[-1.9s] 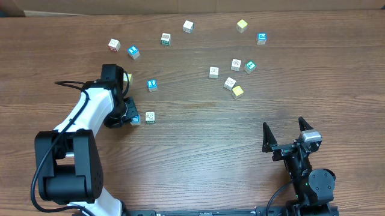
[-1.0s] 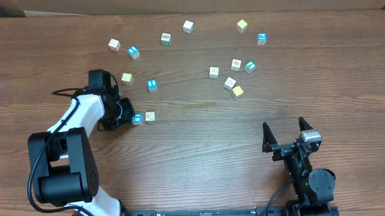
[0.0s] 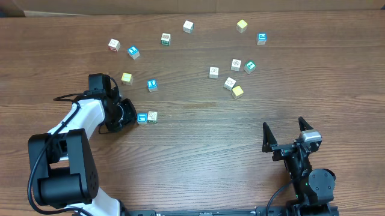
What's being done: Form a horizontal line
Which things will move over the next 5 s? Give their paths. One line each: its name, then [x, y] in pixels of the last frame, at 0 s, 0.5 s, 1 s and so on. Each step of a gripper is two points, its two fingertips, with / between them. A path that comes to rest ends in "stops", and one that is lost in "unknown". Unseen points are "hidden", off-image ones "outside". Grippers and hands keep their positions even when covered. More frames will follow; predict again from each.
robot's left gripper: [134, 119]/[134, 119] [134, 116]/[134, 116] [136, 115]/[136, 115] [122, 98]/[122, 98] [151, 92]/[151, 92] [153, 97]/[153, 97] [153, 101]/[153, 101] [153, 103]/[155, 102] [154, 106]/[154, 106] stops

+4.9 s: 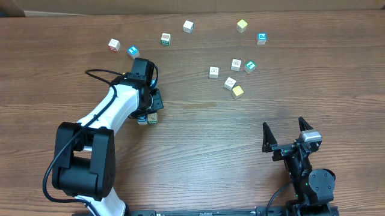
robot's left gripper: [152, 109]/[152, 109] [151, 104]/[151, 104] [157, 101]/[157, 101] [165, 110]/[165, 110] [168, 111]/[168, 111] [167, 107]/[167, 107] [169, 112]/[169, 112] [169, 115]/[169, 115] [163, 113]/[163, 113] [162, 113]/[162, 113] [161, 115]/[161, 115]

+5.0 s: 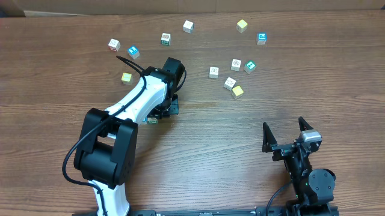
robot's left gripper: [161, 115]/[161, 115] [158, 116]/[158, 116] [157, 116]/[157, 116] [157, 116]/[157, 116] [158, 114]/[158, 114] [155, 106]/[156, 106] [111, 103]/[111, 103] [75, 117]/[75, 116] [55, 132]/[71, 116] [52, 133]/[72, 112] [52, 133]/[72, 112]

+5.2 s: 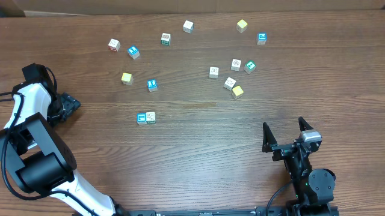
robot's right gripper: [266, 123]/[298, 118] [266, 123]/[297, 117] [260, 126]/[289, 118] [259, 127]/[287, 119] [258, 127]/[286, 120] [267, 110]/[299, 103] [265, 56]/[300, 54] [258, 45]/[276, 46] [248, 64]/[266, 64] [231, 87]/[247, 85] [227, 91]/[243, 87]

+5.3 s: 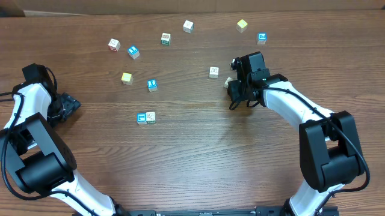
robot's right gripper: [230, 91]/[241, 89] [229, 92]/[243, 88] [231, 89]/[244, 86] [232, 91]/[242, 89] [235, 91]/[242, 89] [232, 86]/[244, 84] [235, 89]/[244, 87] [234, 93]/[243, 90] [235, 93]/[242, 91] [238, 93]/[242, 91] [210, 86]/[215, 86]

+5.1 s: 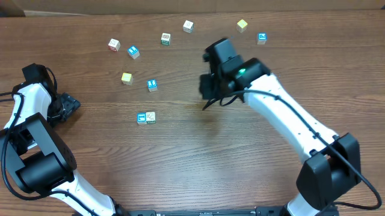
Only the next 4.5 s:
robot's right gripper: [202, 92]/[207, 91] [179, 106]/[184, 106] [174, 107]/[179, 107] [171, 114]/[175, 114] [169, 118]/[174, 118] [169, 119]/[175, 119] [168, 119]/[175, 119] [168, 119]/[175, 119] [168, 115]/[175, 115] [183, 116]/[183, 116]

